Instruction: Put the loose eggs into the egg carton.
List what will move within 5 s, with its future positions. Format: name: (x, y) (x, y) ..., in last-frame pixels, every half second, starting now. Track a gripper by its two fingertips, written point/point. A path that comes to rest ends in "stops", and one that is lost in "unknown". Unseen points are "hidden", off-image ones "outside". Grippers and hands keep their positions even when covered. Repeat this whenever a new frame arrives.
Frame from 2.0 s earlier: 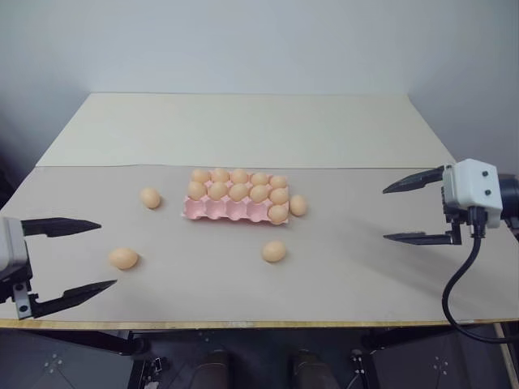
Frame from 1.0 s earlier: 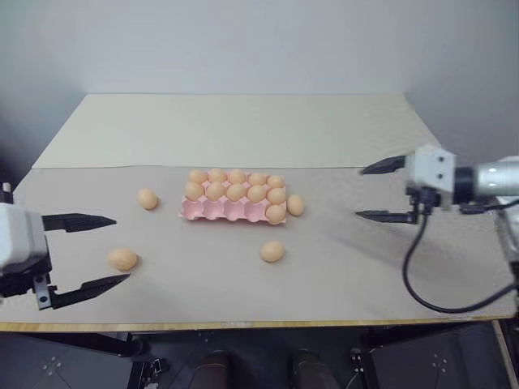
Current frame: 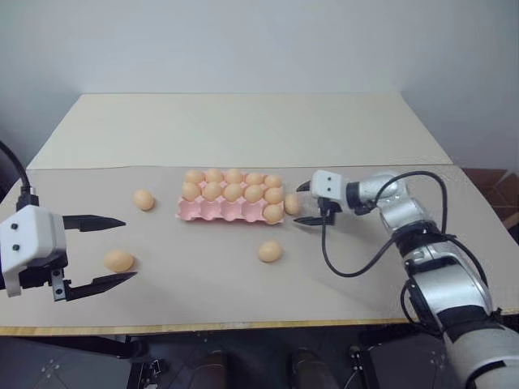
brown egg: (292, 204) (298, 201) (307, 196) (291, 195) (269, 204) (250, 211) (253, 211) stops
left gripper: (126, 224)/(137, 272) (125, 227)/(136, 276) (123, 230)/(135, 280) (124, 231)/(135, 280) (124, 233)/(135, 281) (126, 233)/(135, 282) (126, 238)/(135, 285) (128, 237)/(137, 285) (131, 236)/(139, 283) (132, 239)/(140, 286) (127, 241)/(137, 288)
right gripper: (296, 190)/(293, 220) (299, 189)/(295, 214) (306, 187)/(301, 207) (291, 179)/(287, 205) (268, 180)/(266, 211) (250, 178)/(249, 214) (323, 202)/(324, 242) (328, 214)/(328, 254) (293, 222)/(292, 261) (268, 237)/(268, 271) (269, 242)/(268, 262)

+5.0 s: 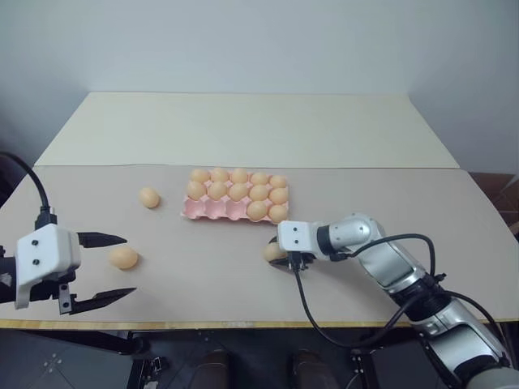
brown egg: (275, 252) (238, 195) (229, 207) (230, 208) (227, 209) (229, 209) (232, 208) (233, 208) (237, 207) stops
brown egg: (123, 258) (118, 261) (116, 262) (119, 260) (115, 263) (118, 261) (122, 260) (123, 257) (141, 244) (202, 182) (217, 196)
left gripper: (127, 241)/(137, 288) (130, 240)/(138, 286) (125, 244)/(135, 291) (123, 242)/(133, 289) (112, 249)/(124, 295) (112, 243)/(126, 283) (118, 239)/(132, 274) (126, 246)/(137, 266) (145, 233)/(155, 250) (204, 172)/(217, 186) (221, 186)/(230, 201)
right gripper: (269, 242)/(268, 262) (234, 186)/(231, 206) (220, 184)/(220, 215) (230, 170)/(229, 209) (294, 222)/(300, 264) (293, 223)/(298, 266) (293, 226)/(297, 268) (297, 226)/(299, 268) (300, 220)/(298, 260) (302, 204)/(295, 246) (307, 202)/(295, 244)

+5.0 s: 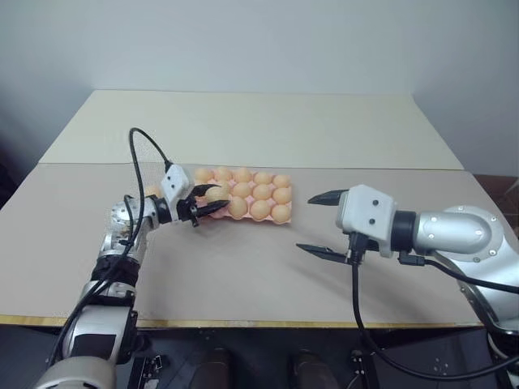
brown egg: (217, 196) (217, 206) stops
brown egg: (152, 196) (152, 196) (153, 196) (154, 196) (157, 194) (156, 195) (161, 194) (177, 186) (191, 185) (195, 199) (195, 205)
left gripper: (221, 186)/(230, 201) (217, 178)/(231, 204) (157, 202)/(178, 231) (120, 212)/(149, 241) (114, 175)/(151, 187) (136, 179)/(168, 185) (153, 185)/(180, 190) (172, 176)/(195, 185) (189, 172)/(210, 185) (194, 172)/(215, 193) (179, 185)/(201, 214)
right gripper: (307, 202)/(295, 244) (308, 203)/(296, 244) (305, 205)/(296, 248) (300, 206)/(295, 250) (298, 206)/(292, 249) (305, 206)/(297, 248) (308, 205)/(298, 247) (309, 202)/(298, 244) (311, 203)/(298, 244) (314, 206)/(299, 246) (321, 207)/(310, 249)

